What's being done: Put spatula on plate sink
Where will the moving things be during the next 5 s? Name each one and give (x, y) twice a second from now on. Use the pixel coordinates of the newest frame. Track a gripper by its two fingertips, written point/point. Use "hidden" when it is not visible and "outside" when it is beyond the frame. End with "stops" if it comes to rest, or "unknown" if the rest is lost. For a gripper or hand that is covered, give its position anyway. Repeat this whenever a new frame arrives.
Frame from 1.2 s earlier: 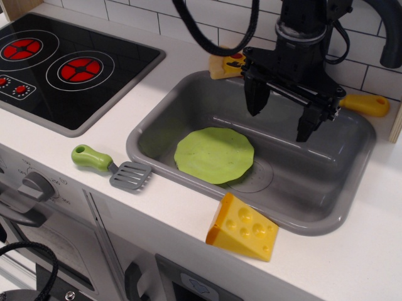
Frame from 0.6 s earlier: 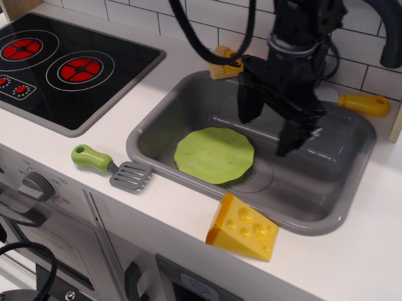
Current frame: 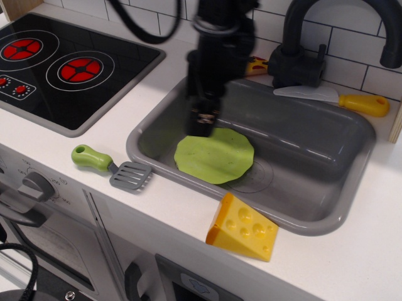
green-handled spatula: (112, 167) (112, 167) (112, 167) (112, 167) (113, 167) (120, 154) (173, 142) (230, 138) (249, 149) (241, 151) (226, 156)
black robot gripper: (196, 105)/(198, 135) (141, 107)/(123, 140) (110, 125)/(85, 159) (113, 144)/(85, 177) (116, 157)/(94, 182) (119, 152)/(107, 166) (162, 143)/(161, 156) (210, 141)/(220, 154) (229, 153)/(242, 168) (221, 151)/(236, 167) (205, 148)/(222, 167)

